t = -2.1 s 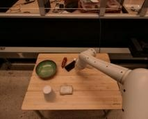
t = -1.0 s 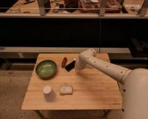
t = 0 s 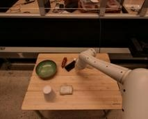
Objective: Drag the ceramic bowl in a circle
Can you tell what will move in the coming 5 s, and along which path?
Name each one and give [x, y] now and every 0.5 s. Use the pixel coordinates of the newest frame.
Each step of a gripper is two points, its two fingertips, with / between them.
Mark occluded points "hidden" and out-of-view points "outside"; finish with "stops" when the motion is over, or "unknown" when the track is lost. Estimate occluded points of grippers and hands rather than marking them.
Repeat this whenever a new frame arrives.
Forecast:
robot's right gripper: [76, 69]/[76, 68] [71, 67]/[70, 66] [57, 62]/[56, 61] [56, 61]/[55, 60] [62, 64]/[56, 61] [66, 66]/[54, 60] [65, 67]/[53, 61] [62, 67]/[53, 63] [60, 67]/[53, 63] [60, 69]/[52, 65] [58, 69]/[54, 67]

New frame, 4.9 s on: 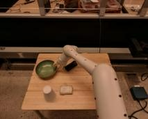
green ceramic bowl: [46, 69] [45, 68] [49, 69] [52, 71] [54, 73] [48, 78] [43, 75] [46, 73] [51, 71] [56, 70] [51, 75]
robot's right gripper: [58, 69]/[53, 66] [57, 69]/[53, 67] [58, 67]/[55, 66] [65, 69]/[62, 68] [66, 73]/[62, 72] [60, 77]/[56, 76] [56, 74]/[52, 74] [54, 69]/[50, 68] [63, 66]/[59, 65] [67, 70]/[63, 69] [64, 75]/[60, 74]

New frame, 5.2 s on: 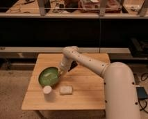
green ceramic bowl: [49, 77] [43, 76] [45, 71] [52, 68] [57, 68] [57, 72] [53, 76] [46, 77] [41, 74] [44, 70] [51, 69]
robot's right gripper: [62, 76]/[58, 75] [56, 75]/[52, 74] [57, 69]/[53, 69] [63, 65]/[60, 64] [69, 69]/[65, 68] [69, 73]/[65, 72] [65, 75]/[61, 75] [58, 76]/[54, 76] [53, 74]/[49, 73] [55, 68]/[51, 67] [63, 64]/[60, 63]

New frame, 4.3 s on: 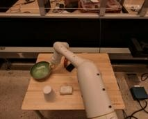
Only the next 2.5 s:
green ceramic bowl: [41, 71] [48, 69] [55, 68] [57, 69] [53, 74] [49, 78]
robot's right gripper: [53, 70]/[49, 69] [59, 65]/[56, 64] [68, 65]/[64, 63] [70, 71]/[67, 69] [67, 76]/[63, 75] [61, 78]/[57, 77]

